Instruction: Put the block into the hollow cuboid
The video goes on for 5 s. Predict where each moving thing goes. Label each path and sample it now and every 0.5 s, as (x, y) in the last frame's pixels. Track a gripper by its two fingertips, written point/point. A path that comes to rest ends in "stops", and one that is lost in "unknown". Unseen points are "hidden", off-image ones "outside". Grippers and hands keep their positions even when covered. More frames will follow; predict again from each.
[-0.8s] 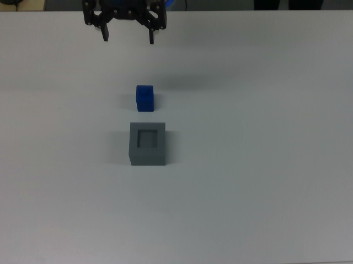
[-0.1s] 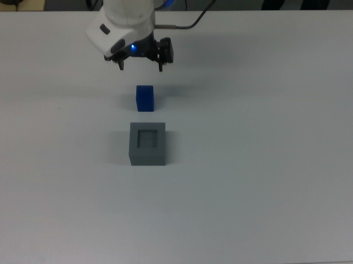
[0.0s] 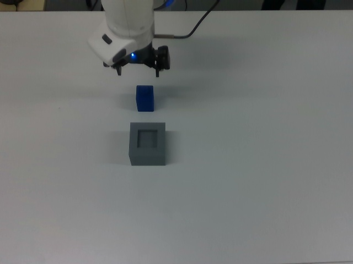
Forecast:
blue block: (145, 98) (145, 98) (147, 98) (141, 78) (138, 108) (143, 130) (145, 130) (145, 131) (146, 130) (147, 136) (147, 136)
gripper: (122, 73)/(156, 74) (127, 95)/(158, 95) (138, 96)/(161, 96) (131, 75)/(150, 74) (127, 104)/(148, 103) (132, 125)/(152, 125) (134, 125)/(154, 125) (135, 126)/(154, 126) (135, 125)/(154, 125) (128, 121)/(160, 123) (117, 72)/(156, 74)

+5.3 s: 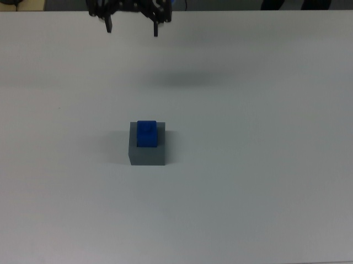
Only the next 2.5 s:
gripper: (111, 30)/(154, 34) (104, 26)/(146, 30) stops

